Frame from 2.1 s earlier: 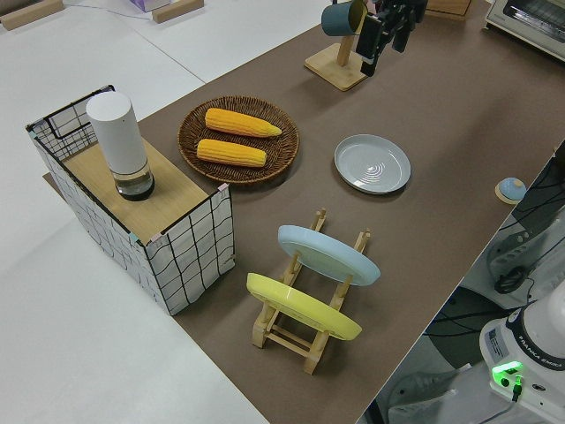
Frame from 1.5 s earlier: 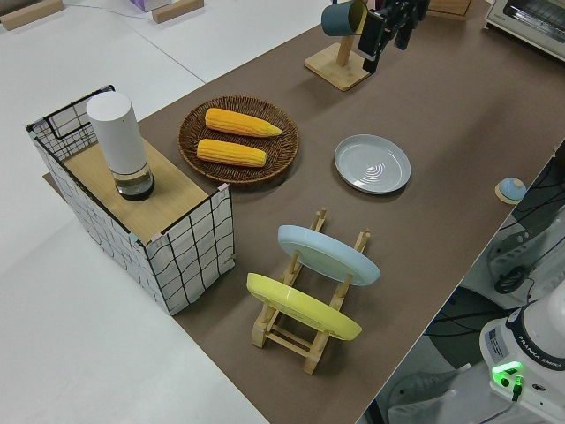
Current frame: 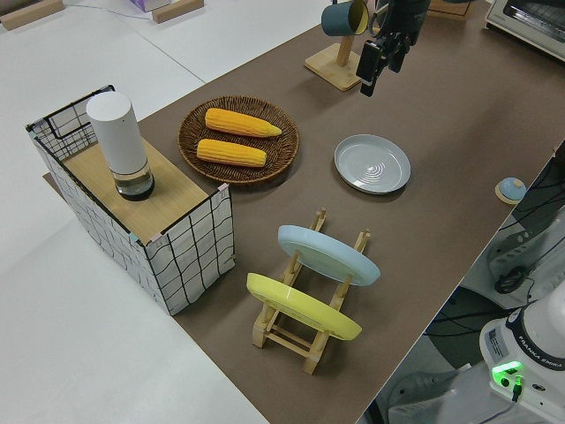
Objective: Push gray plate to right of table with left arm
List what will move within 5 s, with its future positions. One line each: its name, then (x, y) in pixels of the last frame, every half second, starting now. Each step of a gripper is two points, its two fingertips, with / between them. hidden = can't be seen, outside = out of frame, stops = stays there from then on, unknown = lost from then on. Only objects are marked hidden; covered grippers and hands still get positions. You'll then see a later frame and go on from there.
gray plate: (373, 163) (373, 163) (373, 163) (373, 163) (373, 163) (373, 163) (373, 163) (374, 163) (389, 152) (404, 140) (420, 129)
black robot gripper: (366, 95)/(394, 71) (363, 117)/(392, 95) (358, 137)/(386, 115) (352, 155)/(379, 133) (348, 172)/(374, 150) (345, 188)/(370, 167) (347, 190)/(363, 176) (352, 191)/(358, 184) (370, 178)/(376, 171) (388, 164)/(393, 158) (406, 151)/(411, 146)

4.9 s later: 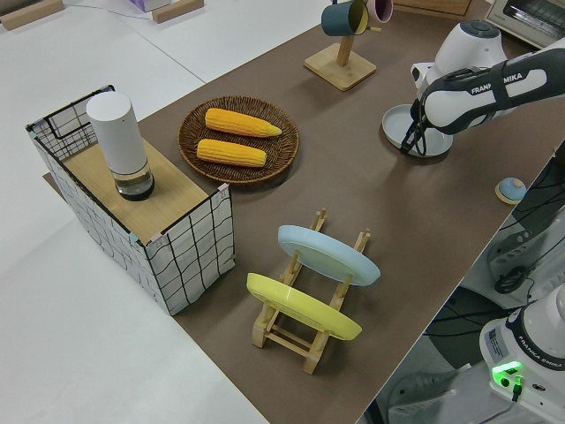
gray plate: (418, 131) (432, 119) (447, 107) (461, 95) (475, 86) (477, 84) (480, 82) stops
black robot gripper: (403, 153)/(409, 148) (420, 141)/(425, 135) (436, 128)/(441, 123) (452, 116)/(457, 111) (468, 106)/(471, 102) (469, 106)/(477, 96) (471, 106)/(483, 91) (468, 104)/(483, 85) (457, 99)/(475, 77) (440, 95)/(459, 73) (420, 92)/(442, 70)

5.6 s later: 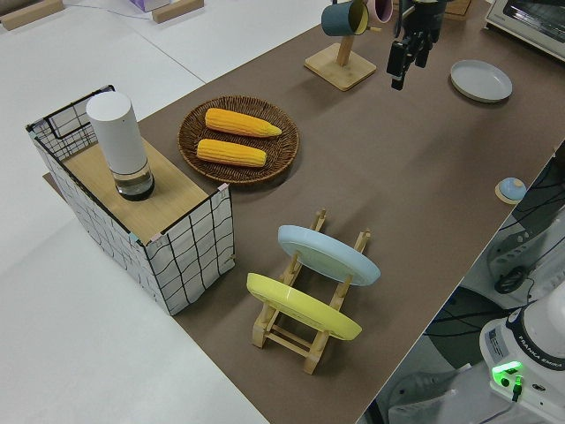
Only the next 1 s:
black robot gripper: (397, 88)/(420, 66) (384, 80)/(411, 58) (373, 73)/(403, 51)

